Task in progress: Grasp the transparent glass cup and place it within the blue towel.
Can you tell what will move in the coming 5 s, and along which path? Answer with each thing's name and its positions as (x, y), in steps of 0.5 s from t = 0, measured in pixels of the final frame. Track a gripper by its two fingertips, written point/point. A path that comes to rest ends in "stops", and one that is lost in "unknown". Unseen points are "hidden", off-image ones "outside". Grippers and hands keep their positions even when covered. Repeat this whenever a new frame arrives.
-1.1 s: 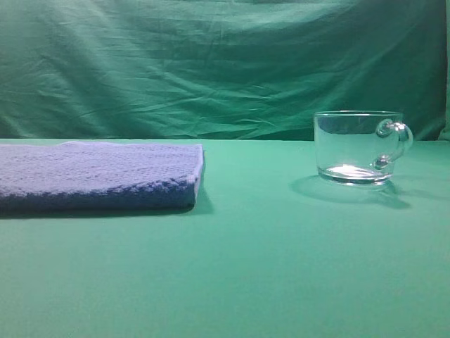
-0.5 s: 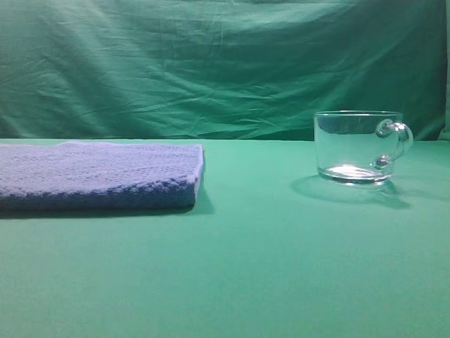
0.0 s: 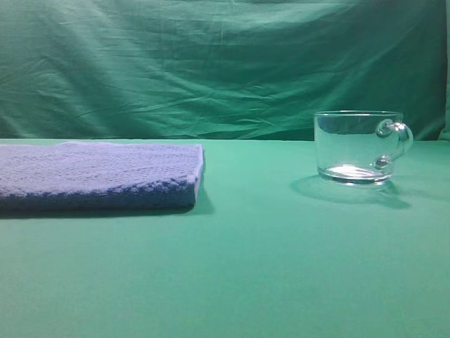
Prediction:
transparent glass cup: (361, 146) (361, 146) (361, 146) (361, 146) (361, 146) (361, 146) (358, 146) (321, 116) (224, 67) (87, 87) (58, 134)
black robot gripper: outside outside outside outside outside (368, 70)/(434, 85) (372, 116)/(420, 123) (349, 117)/(369, 116) (252, 67)/(269, 68) (112, 91)/(129, 92) (71, 108)/(104, 109)

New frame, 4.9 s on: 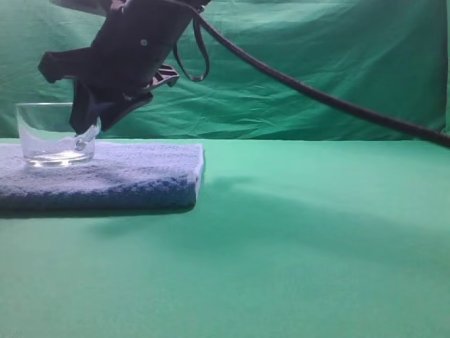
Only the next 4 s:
black robot gripper: (79, 132)/(103, 130) (54, 54)/(108, 60) outside outside outside outside outside outside outside

